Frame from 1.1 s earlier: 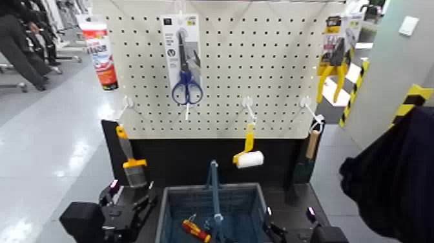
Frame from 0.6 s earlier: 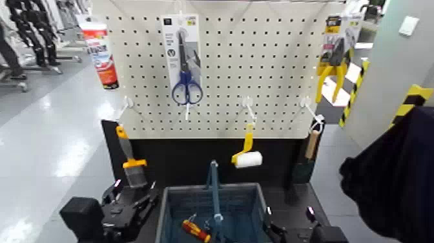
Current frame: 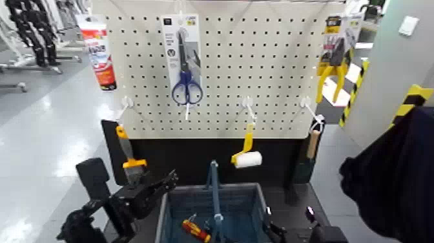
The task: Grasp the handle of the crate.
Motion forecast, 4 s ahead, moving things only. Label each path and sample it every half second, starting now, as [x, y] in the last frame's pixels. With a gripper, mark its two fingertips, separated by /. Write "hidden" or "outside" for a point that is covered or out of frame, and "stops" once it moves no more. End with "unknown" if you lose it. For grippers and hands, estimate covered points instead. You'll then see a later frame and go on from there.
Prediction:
red and yellow screwdriver: [197, 231] [197, 231] [197, 231] [197, 231] [197, 230] [199, 224] [204, 221] [201, 234] [199, 238]
robot's left gripper: [151, 176]/[174, 174] [177, 188]/[191, 180] [196, 193]/[203, 181] [208, 192]/[211, 178] [220, 190]/[220, 183] [222, 188]/[222, 187] [224, 189]/[224, 188] stops

